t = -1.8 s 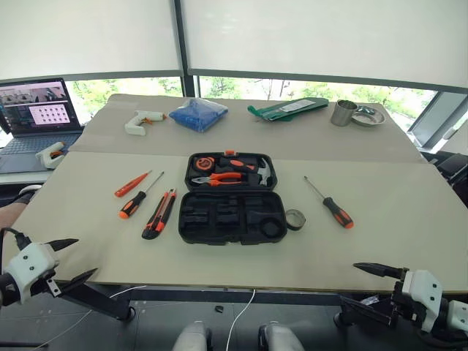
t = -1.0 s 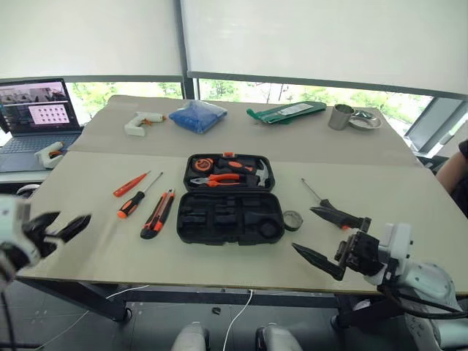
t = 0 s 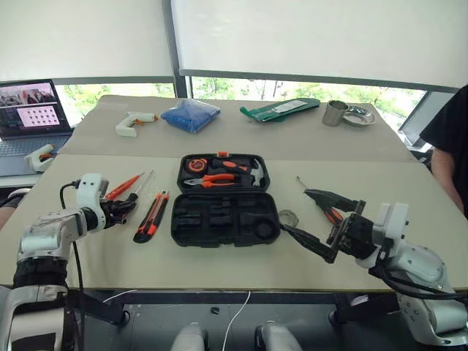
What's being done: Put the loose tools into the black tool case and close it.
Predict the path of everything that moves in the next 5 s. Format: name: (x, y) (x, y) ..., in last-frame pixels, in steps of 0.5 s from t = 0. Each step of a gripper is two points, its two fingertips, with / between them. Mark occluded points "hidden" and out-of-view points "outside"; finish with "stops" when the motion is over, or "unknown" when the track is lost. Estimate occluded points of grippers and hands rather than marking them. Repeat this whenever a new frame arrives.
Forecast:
black and orange screwdriver: (129, 200) (178, 181) (197, 191) (213, 199) (215, 199) (217, 201) (218, 202) (216, 203) stops
black and orange screwdriver: (326, 208) (330, 208) (330, 208) (330, 208) (330, 208) (330, 208) (330, 208) (328, 207) (326, 206) (321, 206) (286, 207)
left gripper: (128, 202)/(136, 204) (174, 178)/(179, 189) (191, 188)/(193, 196) (204, 195)/(204, 202) (211, 193)/(214, 200) (220, 195)/(222, 201) (219, 195)/(221, 201) (194, 196)/(201, 215) (184, 204)/(192, 236) (200, 212)/(205, 246) (181, 211)/(193, 241)
right gripper: (304, 191)/(279, 224) (292, 174)/(276, 213) (300, 182)/(285, 216) (306, 191)/(291, 221) (306, 196)/(290, 222) (304, 194)/(288, 217) (310, 193)/(292, 214) (351, 220)/(327, 236) (376, 230)/(349, 242) (342, 206)/(322, 217) (304, 204)/(292, 215)

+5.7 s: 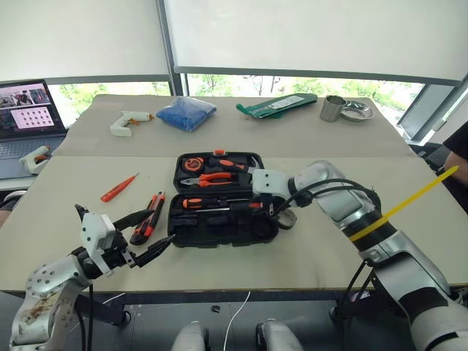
orange voltage tester pen: (118, 189) (117, 189) (115, 190) (115, 190) (110, 193) (111, 192) (117, 189) (118, 188) (122, 182) (141, 164) (193, 200)
left gripper: (154, 211)/(175, 235) (160, 214)/(180, 238) (161, 214)/(181, 238) (158, 211)/(178, 236) (156, 210)/(175, 235) (84, 211)/(113, 225) (45, 222)/(76, 225) (90, 185)/(116, 190) (119, 179)/(138, 184) (139, 161)/(147, 167) (185, 194)/(186, 203)
right gripper: (249, 200)/(251, 211) (245, 190)/(246, 203) (239, 178)/(239, 195) (230, 200)/(230, 205) (223, 200)/(224, 206) (253, 163)/(247, 185) (284, 187)/(269, 220) (288, 180)/(269, 215) (298, 182)/(277, 216) (301, 188)/(280, 225) (283, 193)/(273, 234)

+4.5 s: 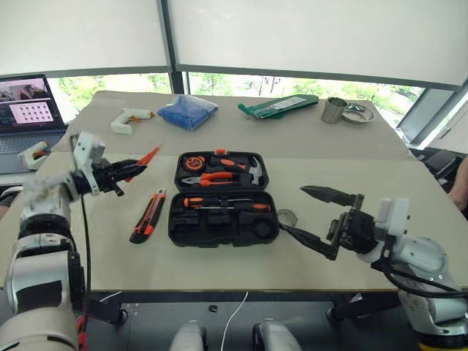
orange voltage tester pen: (141, 164) (193, 200) (205, 213) (204, 213) (203, 213) stops
left gripper: (139, 161)/(147, 167) (185, 194)/(186, 203) (197, 208)/(199, 216) (200, 196)/(202, 209) (202, 180)/(205, 199) (206, 208)/(207, 213) (206, 208)/(204, 213) (135, 223)/(148, 228) (52, 245)/(85, 250) (116, 222)/(143, 227) (149, 211)/(164, 217)
right gripper: (301, 188)/(280, 225) (283, 193)/(273, 234) (283, 189)/(271, 227) (283, 196)/(271, 235) (281, 205)/(272, 243) (275, 198)/(265, 237) (274, 199)/(263, 238) (284, 208)/(274, 245) (293, 212)/(283, 251) (284, 194)/(271, 233) (281, 185)/(268, 223)

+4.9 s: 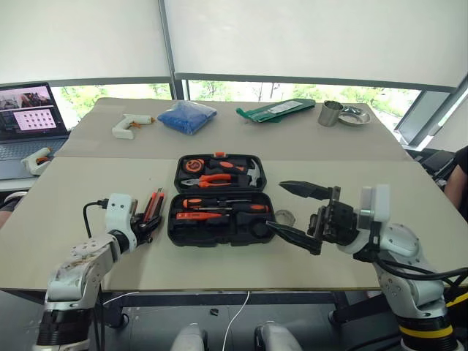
orange and black utility knife: (150, 214) (170, 200) (219, 230) (216, 229) (214, 228) (214, 229) (217, 233) stops
left gripper: (145, 214)/(162, 218) (164, 197)/(173, 211) (208, 227)/(211, 239) (207, 226)/(210, 238) (205, 225)/(208, 236) (207, 217)/(209, 231) (212, 200)/(214, 221) (224, 218)/(224, 229) (230, 227)/(229, 232) stops
right gripper: (279, 184)/(265, 222) (290, 190)/(277, 227) (297, 205)/(284, 242) (298, 205)/(285, 241) (299, 205)/(286, 241) (298, 206)/(285, 241) (294, 209)/(281, 243) stops

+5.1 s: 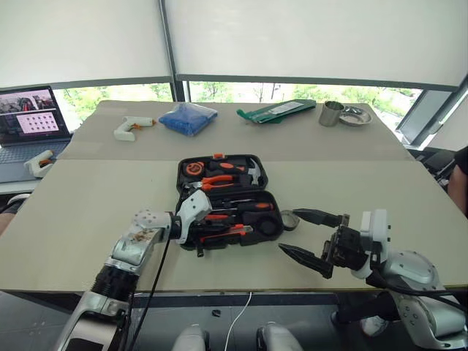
black tool case: (227, 203) (227, 203) (222, 203) (225, 202) (226, 202) (226, 202) (226, 202) (226, 202) (226, 202) (222, 202) (219, 218)
black and orange screwdriver: (214, 204) (216, 203) (211, 203) (213, 203) (214, 203) (214, 203) (214, 203) (214, 203) (214, 203) (210, 203) (209, 218)
black and orange screwdriver: (241, 208) (242, 207) (237, 206) (239, 206) (241, 206) (241, 206) (241, 206) (241, 206) (241, 206) (236, 206) (238, 229)
orange voltage tester pen: (206, 218) (206, 217) (202, 218) (204, 218) (205, 218) (205, 218) (205, 218) (205, 218) (205, 218) (200, 219) (195, 233)
orange and black utility knife: (219, 234) (219, 233) (215, 233) (217, 233) (218, 233) (218, 233) (218, 233) (218, 233) (218, 233) (214, 233) (204, 252)
roll of tape: (289, 220) (290, 220) (284, 218) (289, 220) (294, 222) (270, 214) (271, 219) (268, 224) (268, 225) (264, 224) (259, 255)
left gripper: (228, 226)/(226, 230) (216, 204)/(212, 220) (167, 196)/(174, 228) (183, 201)/(189, 235) (199, 207)/(204, 242) (202, 207)/(208, 243) (200, 214)/(204, 251) (196, 214)/(203, 249) (147, 183)/(159, 189) (175, 196)/(177, 200) (178, 203)/(178, 208)
right gripper: (292, 211)/(279, 244) (331, 220)/(312, 252) (343, 224)/(326, 251) (310, 217)/(302, 239) (290, 223)/(289, 235) (267, 218)/(264, 226) (267, 221)/(265, 231) (263, 219)/(263, 238) (290, 183)/(287, 189) (259, 184)/(257, 188) (266, 209)/(265, 213)

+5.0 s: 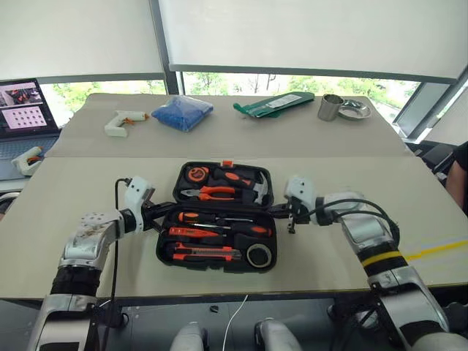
black tool case: (219, 218) (220, 222) (221, 221) (221, 221) (224, 214) (229, 199) (227, 230) (229, 230) (225, 224) (223, 215) (224, 215)
black and orange screwdriver: (238, 229) (239, 233) (240, 232) (241, 232) (243, 226) (246, 214) hidden hidden hidden hidden hidden
orange voltage tester pen: (195, 233) (196, 236) (197, 236) (197, 235) (200, 231) (206, 223) hidden hidden hidden hidden hidden
orange and black utility knife: (204, 252) (205, 257) (206, 256) (206, 256) (211, 250) (218, 240) hidden hidden hidden hidden hidden
roll of tape: (259, 255) (261, 260) (262, 260) (262, 260) (266, 251) (272, 235) hidden hidden hidden hidden hidden
left gripper: (178, 203)/(178, 208) (162, 200)/(170, 207) (187, 186)/(195, 192) (186, 183)/(187, 189) (180, 181)/(180, 187) (174, 178)/(175, 184) (138, 208)/(153, 224) (171, 189)/(173, 192) (179, 208)/(179, 213) (189, 209)/(190, 214) (217, 195)/(220, 199)
right gripper: (266, 209)/(265, 213) (298, 207)/(292, 217) (282, 194)/(279, 200) (273, 192)/(269, 198) (273, 188)/(270, 194) (279, 178)/(277, 182) (313, 196)/(299, 217) (287, 257)/(284, 260) (267, 237)/(265, 241) (272, 219)/(270, 222) (284, 229)/(282, 231)

